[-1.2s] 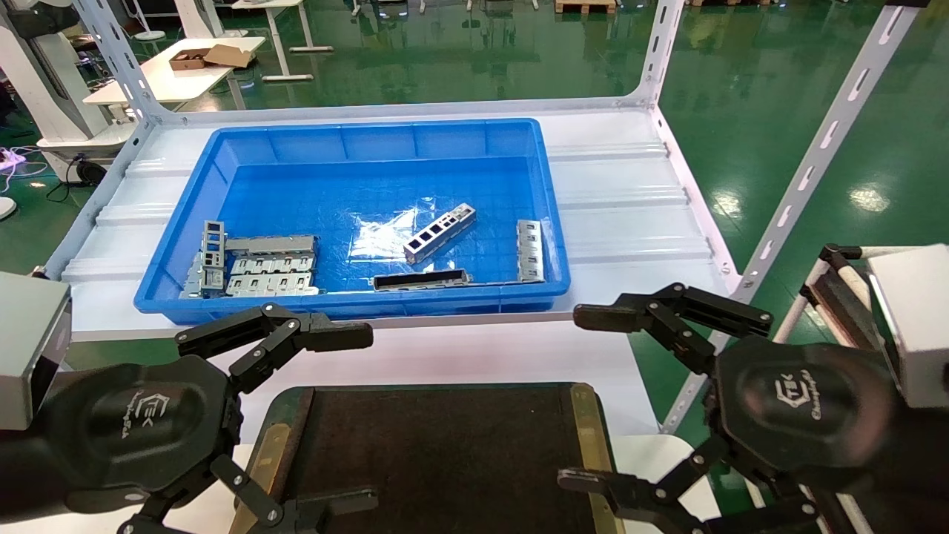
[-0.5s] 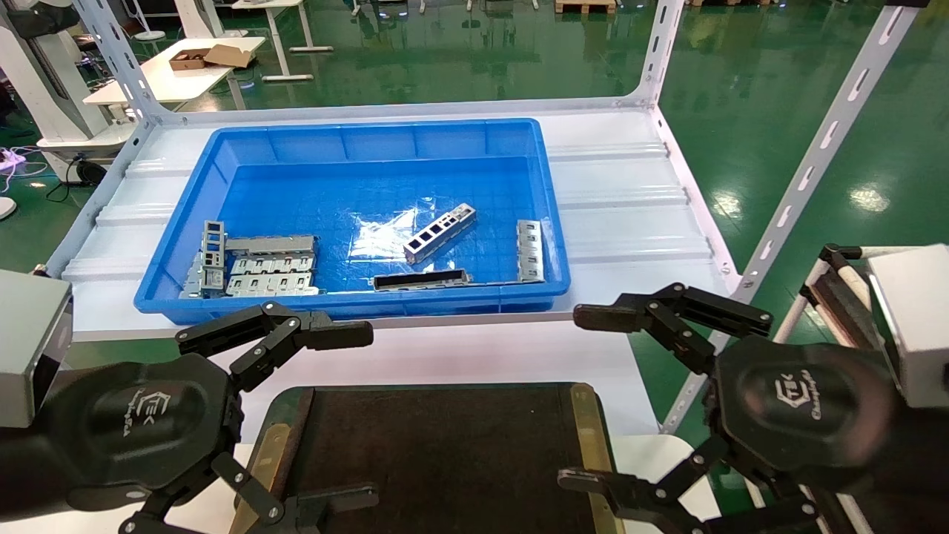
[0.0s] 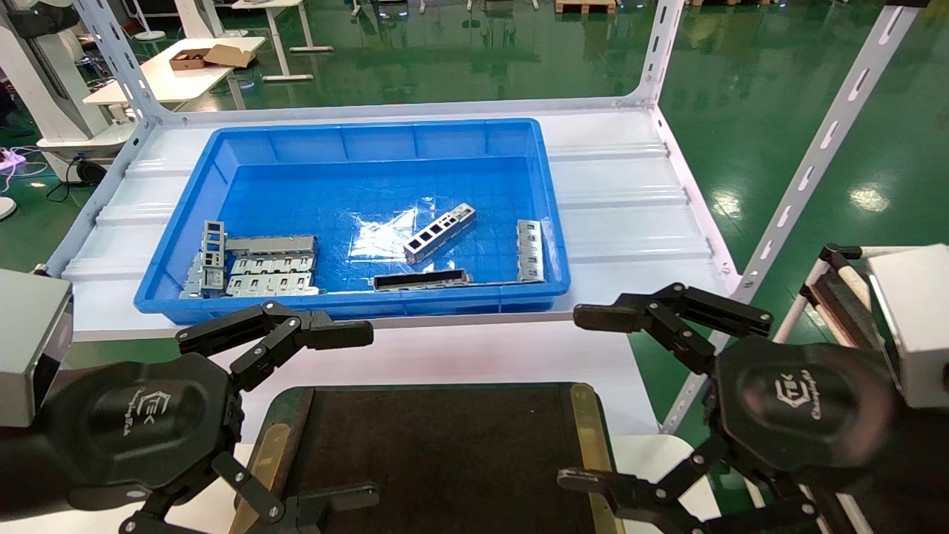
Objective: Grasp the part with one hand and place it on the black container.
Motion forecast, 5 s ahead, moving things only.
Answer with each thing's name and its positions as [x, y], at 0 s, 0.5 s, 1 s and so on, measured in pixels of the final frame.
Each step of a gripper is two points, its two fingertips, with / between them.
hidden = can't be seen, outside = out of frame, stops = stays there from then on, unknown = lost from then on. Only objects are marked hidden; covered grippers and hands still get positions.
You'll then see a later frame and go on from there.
perforated silver metal bracket: [440, 233] [440, 233] [440, 233] [440, 233] [440, 233] [440, 233] [461, 217] [495, 190] [531, 300] [523, 458] [476, 450]
robot's left gripper: [353, 485]/[352, 351] [359, 436]/[350, 323] [423, 297]/[391, 237] [456, 236]/[419, 197] [456, 239]/[419, 207] [445, 249]/[416, 224] [441, 244]/[427, 233] [470, 201]/[461, 194] [501, 304]/[495, 292] [506, 484]/[500, 471] [474, 470]/[465, 466]
robot's right gripper: [572, 475]/[573, 311] [572, 475]/[573, 311] [572, 475]/[573, 311] [572, 475]/[573, 311] [570, 472]/[571, 312] [557, 450]/[560, 326] [543, 412]/[545, 353] [540, 388]/[541, 374] stops

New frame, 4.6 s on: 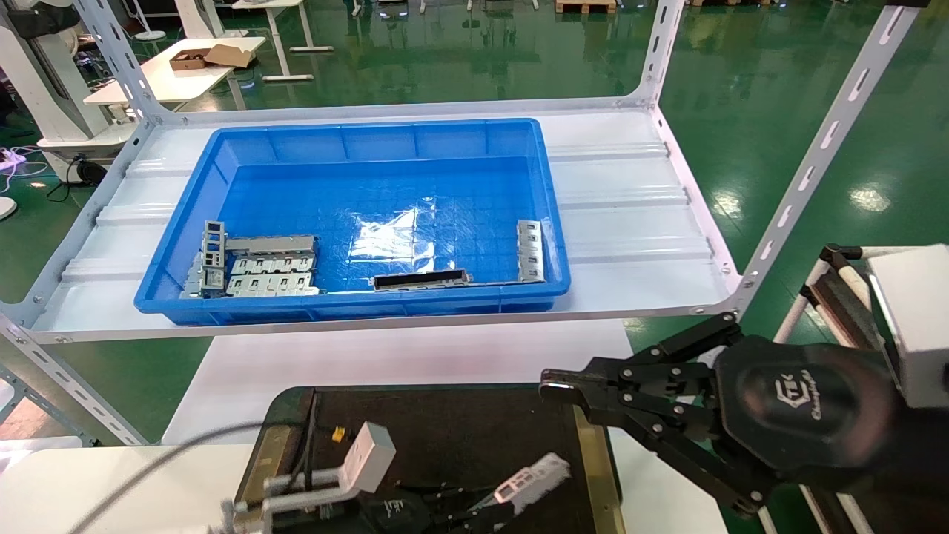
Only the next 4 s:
perforated silver metal bracket: [519, 488] [466, 441] [457, 444] [449, 446] [457, 452] stops
robot's left gripper: [501, 493]/[495, 482] [467, 460]/[458, 457] [448, 445]/[439, 446] [450, 458]/[441, 459] [455, 458]/[438, 457] [469, 461]/[437, 440] [484, 484]/[448, 433] [479, 480]/[449, 407] [458, 450]/[432, 367]
robot's right gripper: [540, 385]/[540, 377] [540, 385]/[540, 377] [540, 385]/[540, 377] [540, 385]/[540, 377] [540, 395]/[542, 368] [548, 431]/[552, 339] [564, 463]/[567, 318] [572, 475]/[573, 311] [572, 475]/[573, 311]

